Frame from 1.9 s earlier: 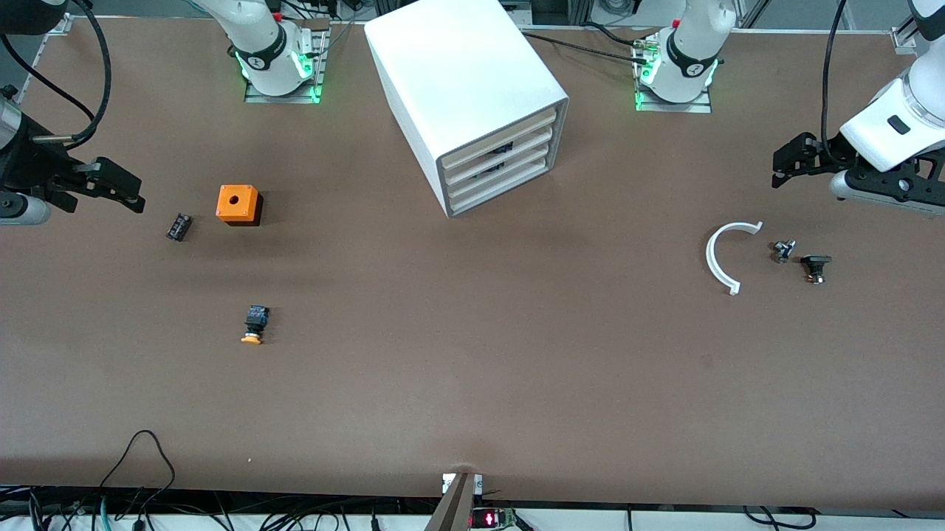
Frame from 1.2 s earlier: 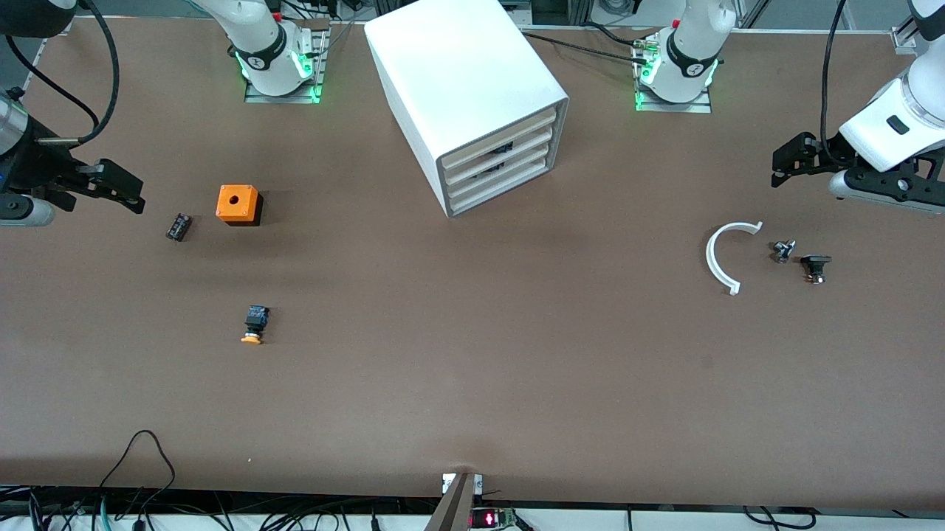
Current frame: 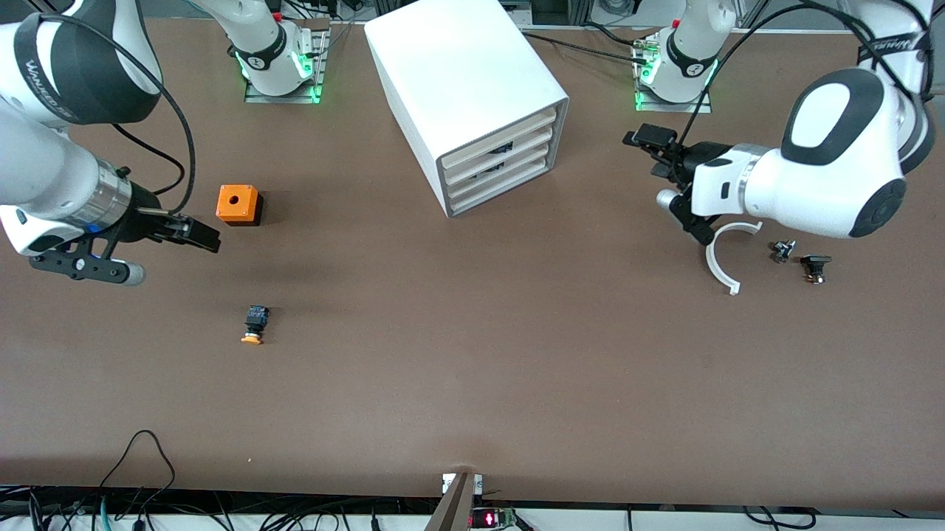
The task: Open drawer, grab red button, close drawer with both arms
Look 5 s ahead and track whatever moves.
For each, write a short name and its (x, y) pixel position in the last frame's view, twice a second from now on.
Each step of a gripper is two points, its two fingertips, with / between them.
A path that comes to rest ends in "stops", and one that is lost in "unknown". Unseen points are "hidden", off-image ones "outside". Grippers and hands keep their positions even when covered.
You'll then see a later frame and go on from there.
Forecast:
white drawer: (483, 122) (483, 122) (483, 122) (483, 122) (483, 122) (483, 123) (489, 133) (501, 157) (511, 176) stops
red push button with black body: (498, 150) (498, 150) (498, 150) (498, 150) (498, 150) (498, 151) (502, 160) (514, 185) (524, 205) stops
robot's left gripper: (624, 139)/(650, 168) (570, 159)/(583, 187) (549, 151)/(557, 178) (532, 147)/(535, 163) (522, 138)/(524, 152) (520, 138)/(521, 142) (528, 157)/(528, 160) (549, 195)/(549, 198) (556, 207)/(558, 221) (602, 206)/(613, 234) (655, 215)/(685, 244)
robot's right gripper: (164, 238)/(215, 248) (204, 245)/(247, 266) (245, 251)/(283, 279) (277, 252)/(309, 287) (316, 248)/(342, 288) (358, 245)/(377, 289) (381, 244)/(396, 289) (427, 242)/(442, 285) (486, 217)/(509, 253) (515, 190)/(541, 220) (510, 194)/(534, 222)

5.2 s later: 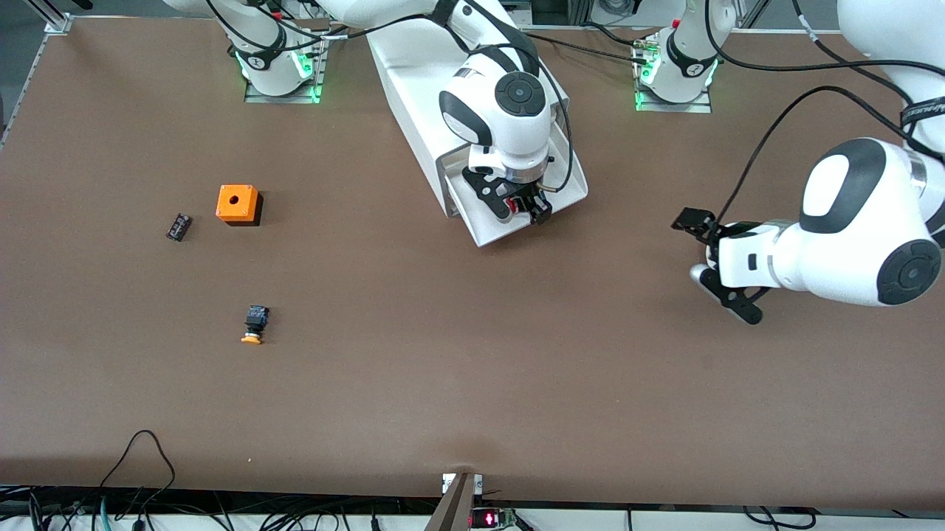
white drawer: (511, 176) (511, 176) (511, 176) (511, 176) (511, 176) (511, 176) (511, 176) (511, 176) (505, 164) (497, 148) (488, 132)
red push button with black body: (524, 205) (524, 205) (524, 205) (524, 205) (515, 200) (472, 230) (359, 286) (303, 318) (293, 323) stops
robot's left gripper: (678, 224)/(711, 253) (715, 235)/(759, 265) (708, 237)/(755, 269) (712, 239)/(761, 269) (684, 244)/(738, 261) (635, 272)/(685, 274) (572, 270)/(615, 261) (536, 254)/(573, 240) (515, 225)/(553, 211) (504, 201)/(542, 190) (500, 186)/(538, 174)
robot's right gripper: (513, 197)/(533, 221) (514, 196)/(534, 220) (518, 195)/(533, 215) (520, 199)/(531, 212) (510, 193)/(521, 207) (468, 222)/(484, 235) (350, 282)/(371, 286) (290, 318)/(309, 315) (283, 323)/(300, 319) (277, 328)/(294, 324) (265, 332)/(295, 326)

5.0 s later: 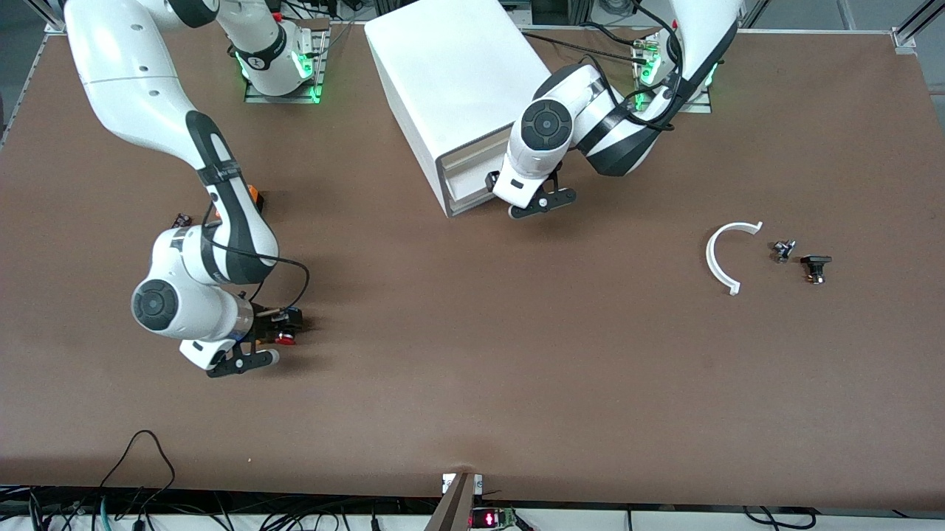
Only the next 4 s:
robot's left gripper: (500, 186)/(537, 174) (497, 181)/(535, 169) (493, 175)/(530, 163) (502, 187)/(541, 173) (576, 200)/(624, 196) (688, 208)/(743, 216) (764, 194)/(824, 204) (766, 188)/(826, 195) unknown
robot's right gripper: (263, 333)/(295, 326) (186, 315)/(231, 308) (116, 240)/(170, 236) (56, 179)/(120, 176) (52, 169)/(117, 166) (57, 175)/(121, 173) stops

